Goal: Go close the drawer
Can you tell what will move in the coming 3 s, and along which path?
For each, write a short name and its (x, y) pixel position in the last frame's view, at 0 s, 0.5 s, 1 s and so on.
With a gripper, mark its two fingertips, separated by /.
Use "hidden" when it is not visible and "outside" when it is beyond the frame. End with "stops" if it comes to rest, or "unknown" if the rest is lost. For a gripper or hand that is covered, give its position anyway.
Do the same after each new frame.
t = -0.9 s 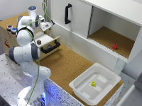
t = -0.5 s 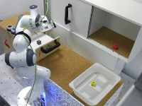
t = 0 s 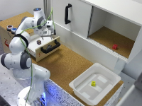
wooden drawer with black handle: (41, 46) (41, 46) (41, 46) (41, 46) (41, 46) (39, 45) (36, 43)
gripper: (51, 36)/(43, 37) (56, 45)/(49, 43) (60, 50)/(54, 47) (59, 50)/(58, 49) (57, 48)/(57, 48) (54, 45)/(54, 45) (50, 42)/(50, 42)

